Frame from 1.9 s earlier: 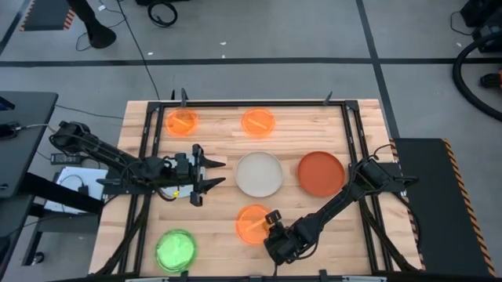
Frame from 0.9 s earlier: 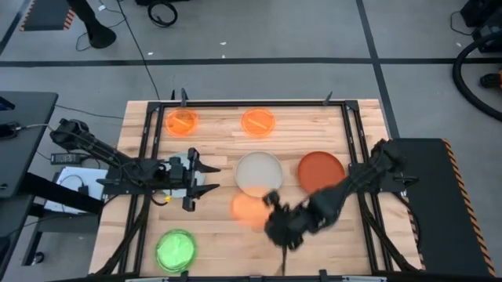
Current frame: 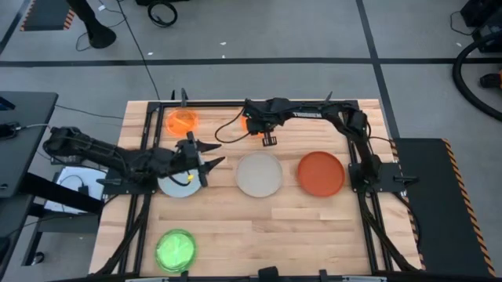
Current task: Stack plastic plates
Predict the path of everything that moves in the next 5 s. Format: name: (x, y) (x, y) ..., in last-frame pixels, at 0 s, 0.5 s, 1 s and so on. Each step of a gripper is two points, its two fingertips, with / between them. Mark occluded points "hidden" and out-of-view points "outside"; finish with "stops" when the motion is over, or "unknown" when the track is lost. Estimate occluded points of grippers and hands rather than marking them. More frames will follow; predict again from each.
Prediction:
translucent orange plate: (181, 122) (181, 122) (181, 122) (181, 122) (181, 122) (181, 122) (181, 122) (181, 122) (184, 124) (192, 126) (215, 122)
robot's left gripper: (221, 145)/(225, 156) (217, 139)/(221, 150) (210, 127)/(217, 135) (193, 124)/(200, 128) (190, 123)/(197, 127) (195, 121)/(205, 124) (192, 121)/(201, 123) (195, 120)/(198, 120) (200, 123)/(200, 123) (203, 124)/(203, 124) (219, 122)/(219, 122)
robot's right gripper: (262, 129)/(262, 129) (258, 134)/(258, 133) (256, 132)/(255, 125) (268, 157)/(268, 150) (261, 167)/(262, 159) (268, 168)/(269, 159) stops

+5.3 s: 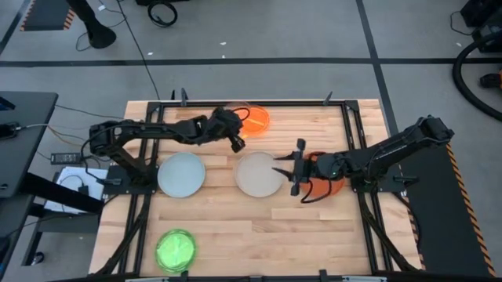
translucent orange plate: (238, 117) (253, 119) stops
beige plate: (259, 174) (259, 174) (259, 174) (259, 174) (259, 174) (259, 174) (261, 174) (263, 175) (288, 168) (305, 169) (318, 171)
robot's left gripper: (242, 125)/(242, 125) (257, 132)/(257, 132) (255, 131)/(256, 131) (255, 131)/(255, 134) (256, 128)/(258, 136) (248, 143)/(248, 152) (244, 146)/(244, 155) (243, 147)/(242, 157) stops
robot's right gripper: (272, 167)/(273, 159) (291, 156)/(293, 147) (288, 160)/(289, 152) (288, 160)/(290, 152) (281, 177)/(281, 169) (264, 208)/(262, 198) (269, 198)/(269, 191) (268, 198)/(268, 195) (286, 191)/(286, 191) (325, 188)/(325, 188) (319, 191)/(319, 191)

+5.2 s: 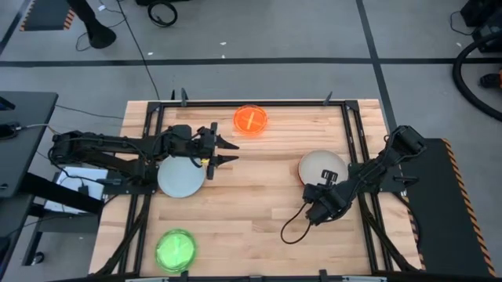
light blue plate: (181, 175) (181, 175) (181, 175) (181, 175) (181, 175) (181, 175) (181, 175) (191, 171) (239, 183) (253, 184) (256, 186)
robot's left gripper: (239, 148)/(239, 157) (239, 148)/(239, 156) (240, 149)/(239, 158) (240, 153)/(239, 162) (237, 165)/(236, 173) (203, 177)/(207, 184) (199, 181)/(205, 186) (207, 185)/(207, 186) (226, 203)/(226, 203) (236, 200)/(236, 201) (238, 203)/(238, 203)
robot's right gripper: (316, 192)/(316, 191) (316, 192)/(316, 191) (314, 191)/(315, 189) (314, 193)/(316, 188) (305, 197)/(307, 190) (276, 197)/(277, 189) (274, 193)/(275, 186) (273, 188)/(273, 181) (275, 203)/(270, 195) (278, 204)/(272, 195) (278, 194)/(275, 191)

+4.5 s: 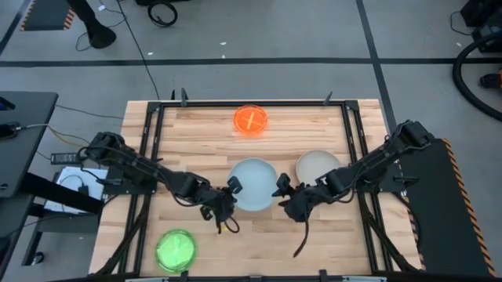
light blue plate: (253, 184) (256, 186) (263, 181) (289, 171) (311, 166) (324, 168) (321, 169) (318, 170) stops
robot's left gripper: (236, 200)/(236, 201) (238, 203)/(238, 203) (241, 197)/(237, 203) (228, 172)/(226, 185) (224, 152)/(227, 163) (235, 147)/(238, 158) (234, 147)/(238, 158) (235, 148)/(238, 159) (235, 148)/(238, 159) (236, 152)/(239, 164) (234, 159)/(234, 172)
robot's right gripper: (278, 204)/(272, 195) (278, 194)/(275, 191) (277, 192)/(276, 192) (285, 186)/(285, 185) (327, 192)/(326, 191) (327, 188)/(327, 188) (322, 192)/(322, 191) (321, 191)/(321, 187) (319, 193)/(320, 186) (312, 193)/(312, 185) (282, 207)/(280, 199)

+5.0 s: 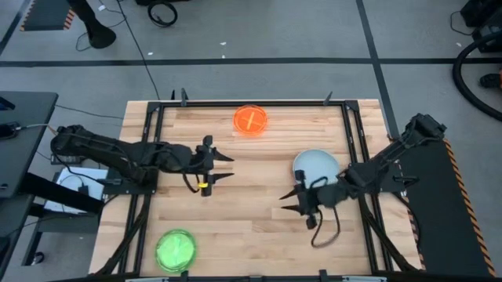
robot's left gripper: (234, 159)/(234, 172) (227, 136)/(229, 147) (200, 129)/(202, 140) (190, 139)/(191, 150) (193, 150)/(192, 161) (195, 153)/(194, 164) (198, 155)/(198, 163) (198, 158)/(198, 158) stops
robot's right gripper: (282, 207)/(280, 199) (263, 159)/(263, 152) (274, 128)/(274, 124) (291, 135)/(292, 133) (308, 139)/(308, 138) (310, 144)/(310, 144) (313, 145)/(313, 144) (313, 147)/(313, 147) (314, 148)/(314, 148) (313, 152)/(313, 151) (313, 152)/(313, 151)

